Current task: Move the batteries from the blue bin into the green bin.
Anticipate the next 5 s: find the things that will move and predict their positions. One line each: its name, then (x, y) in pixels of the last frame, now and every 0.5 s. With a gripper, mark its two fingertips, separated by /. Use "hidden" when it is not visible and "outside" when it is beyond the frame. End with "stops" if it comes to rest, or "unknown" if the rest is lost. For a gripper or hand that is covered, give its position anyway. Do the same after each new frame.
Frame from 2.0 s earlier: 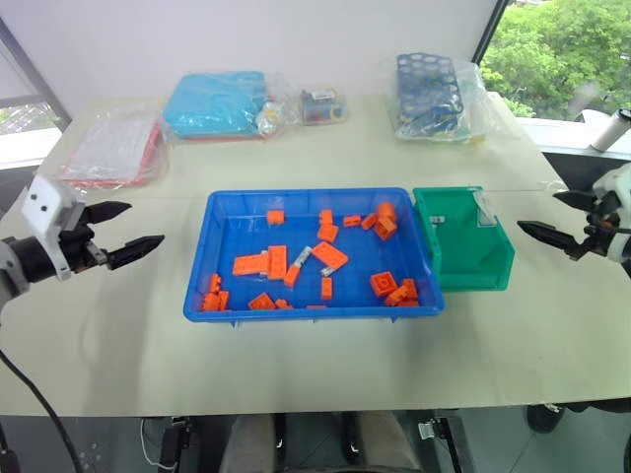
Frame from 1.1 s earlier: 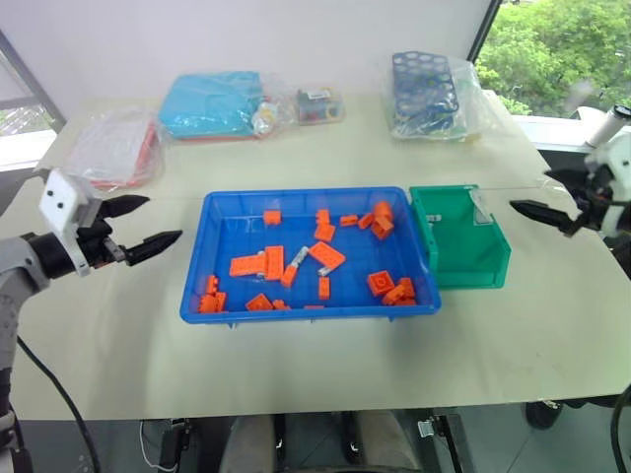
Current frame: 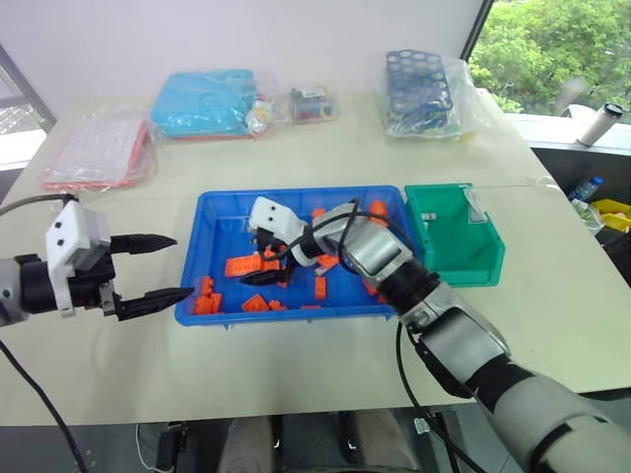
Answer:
white battery: (256, 264) (253, 273) (251, 271) (250, 272) (249, 273) (247, 274) (249, 268) stops
long orange brick: (244, 265) (238, 262) (235, 233) (242, 235) stops
long orange brick: (270, 263) (269, 271) (266, 271) (262, 271) (255, 272) (257, 268) (261, 262) (261, 256) (262, 255) (271, 247) (279, 239)
small orange brick: (284, 277) (285, 278) (283, 278) (282, 278) (281, 278) (285, 279) (297, 275) stops
left gripper: (177, 242)/(195, 289) (175, 239)/(195, 286) (183, 232)/(202, 278) (187, 230)/(206, 277) (192, 230)/(211, 278) (188, 226)/(209, 274) (191, 222)/(210, 269) (193, 222)/(212, 270) (194, 231)/(211, 279) (196, 229)/(213, 277) (197, 228)/(215, 275)
right gripper: (250, 241)/(239, 281) (250, 249)/(241, 271) (244, 223)/(238, 241) (249, 236)/(242, 263) (253, 253)/(245, 289) (253, 258)/(245, 299) (269, 239)/(261, 272) (256, 223)/(246, 264) (270, 241)/(258, 279) (273, 232)/(262, 267) (276, 223)/(265, 254)

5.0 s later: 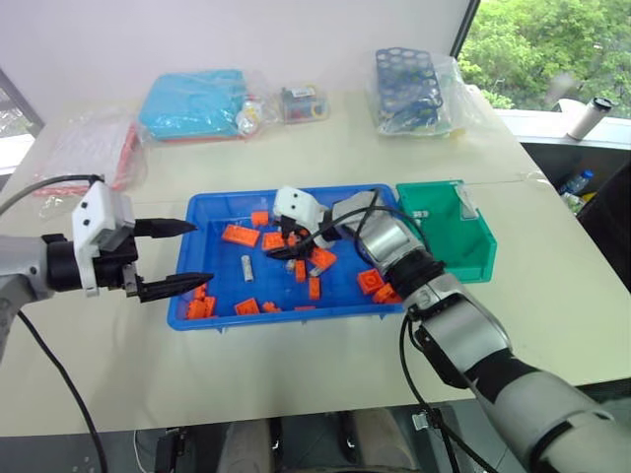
white battery: (246, 268) (248, 268) (247, 267) (246, 265) (246, 265) (269, 240) (429, 218) (454, 256) hidden hidden (459, 269)
white battery: (292, 259) (295, 258) hidden hidden hidden (299, 258) (301, 257) (301, 256) (304, 256) (305, 257) (326, 231)
white battery: (319, 268) (322, 268) (322, 268) (321, 268) (321, 268) (325, 268) (328, 268) (328, 268) hidden hidden (337, 272)
long orange brick: (241, 235) (242, 235) (242, 235) (242, 235) (242, 235) (246, 233) (251, 232) (250, 232) (253, 231) stops
long orange brick: (279, 239) (281, 239) hidden hidden hidden (283, 239) (285, 239) (285, 239) (288, 239) (291, 233) (296, 232)
long orange brick: (317, 255) (320, 256) (320, 256) (319, 256) (319, 256) (324, 256) (327, 255) (327, 255) (329, 255) (331, 254) hidden
small orange brick: (300, 271) (302, 271) (302, 271) (302, 271) (302, 271) (305, 270) (308, 270) (308, 270) (311, 270) (313, 270) (318, 261)
left gripper: (197, 228)/(215, 275) (195, 229)/(212, 277) (190, 227)/(208, 276) (186, 226)/(206, 274) (185, 223)/(205, 271) (199, 226)/(218, 274) (241, 225)/(255, 274) (254, 224)/(266, 273) (248, 228)/(262, 276) (242, 229)/(256, 277) (247, 218)/(260, 267)
right gripper: (276, 223)/(265, 254) (242, 240)/(238, 276) (241, 247)/(237, 283) (242, 250)/(239, 283) (245, 251)/(240, 280) (271, 225)/(263, 254) (438, 208)/(415, 230) (444, 164)/(413, 195) (347, 208)/(326, 240) (306, 238)/(291, 274) (330, 220)/(315, 240)

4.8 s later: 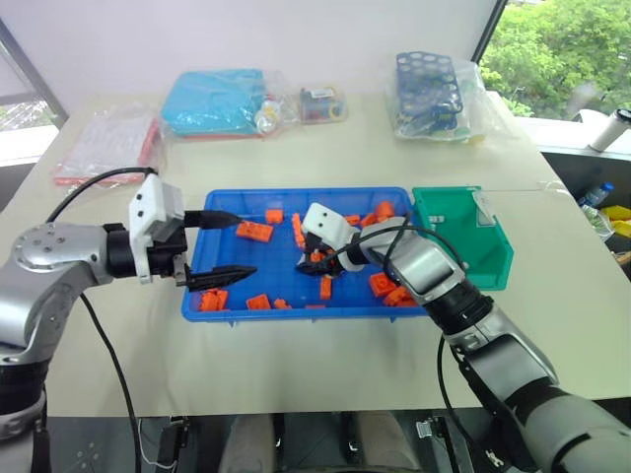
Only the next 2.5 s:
white battery: (304, 258) (359, 189) (456, 248) hidden hidden hidden
long orange brick: (299, 231) (291, 234) stops
left gripper: (244, 220)/(257, 269) (251, 215)/(265, 263) (260, 215)/(272, 263) (260, 214)/(273, 262) (251, 214)/(266, 263) (246, 211)/(261, 260)
right gripper: (308, 247)/(296, 268) (364, 178)/(344, 199) (475, 217)/(442, 237) (368, 204)/(361, 251) (335, 241)/(346, 286) (334, 267)/(334, 280)

